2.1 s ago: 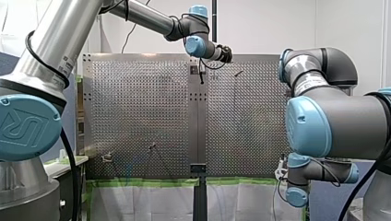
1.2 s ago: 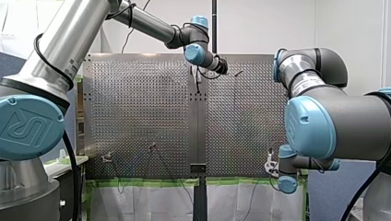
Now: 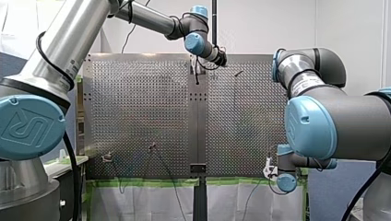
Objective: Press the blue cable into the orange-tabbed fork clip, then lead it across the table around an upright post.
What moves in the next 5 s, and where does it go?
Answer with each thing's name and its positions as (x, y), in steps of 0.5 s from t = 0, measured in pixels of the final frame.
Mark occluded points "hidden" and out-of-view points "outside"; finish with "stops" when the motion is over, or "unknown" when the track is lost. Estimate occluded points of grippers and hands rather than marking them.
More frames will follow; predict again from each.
blue cable: (177, 186) (177, 186) (177, 186) (177, 185) (177, 184) (178, 180) (181, 176) (183, 170) (186, 164) (188, 157) (189, 148)
robot's left gripper: (225, 60) (218, 64) (218, 64) (218, 65) (217, 66) (218, 66) (217, 66) (217, 66) (217, 67) (218, 67) (231, 75)
robot's right gripper: (288, 170) (287, 170) (287, 170) (286, 168) (278, 156) (273, 142) (272, 127) (270, 113) (273, 101) (274, 84) (275, 66)

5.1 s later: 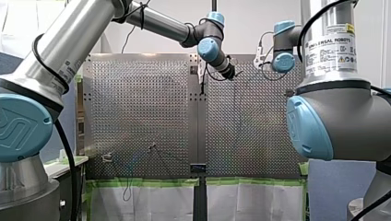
blue cable: (189, 146) (188, 142) (185, 140) (179, 140) (166, 138) (161, 138) stops
robot's left gripper: (232, 74) (234, 69) (241, 69) (244, 65) (243, 67) (237, 70) (247, 73) (235, 76) (222, 70) (224, 72) (222, 74)
robot's right gripper: (275, 63) (273, 63) (269, 57) (265, 55) (258, 52) (256, 54) (256, 54) stops

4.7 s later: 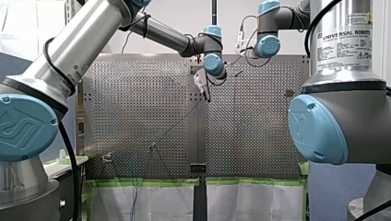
blue cable: (160, 138) (160, 138) (160, 137) (161, 135) (162, 133) (163, 133) (165, 135) (168, 135) (171, 134) (175, 130) (179, 128)
robot's left gripper: (222, 74) (222, 74) (222, 72) (218, 60) (218, 61) (218, 62) (223, 70) (225, 85) (224, 86) stops
robot's right gripper: (255, 51) (255, 51) (256, 52) (258, 51) (261, 52) (264, 52) (270, 65) (275, 74) (275, 89) (276, 108) (278, 123)

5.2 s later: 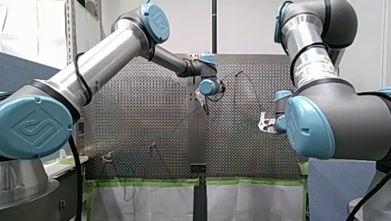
blue cable: (181, 127) (186, 125) (190, 123) (194, 122) (197, 121) stops
robot's left gripper: (222, 87) (220, 87) (219, 88) (219, 89) (218, 91) (217, 93) (212, 98) (209, 102) (208, 100) (215, 94) (224, 76)
robot's right gripper: (278, 128) (280, 143) (284, 155) (289, 167) (291, 183) stops

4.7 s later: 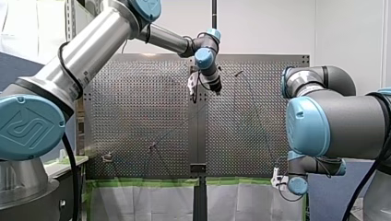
robot's left gripper: (217, 90) (227, 68) (233, 70) (233, 69) (235, 65) (230, 66) (225, 66) (224, 66) (223, 66) (222, 66) (219, 57)

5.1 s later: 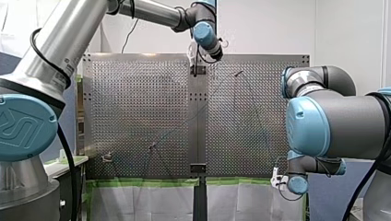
robot's left gripper: (219, 54) (220, 42) (219, 47) (218, 65) (211, 76) (203, 85) (201, 93) (197, 101) (193, 108) (188, 115) (183, 122)

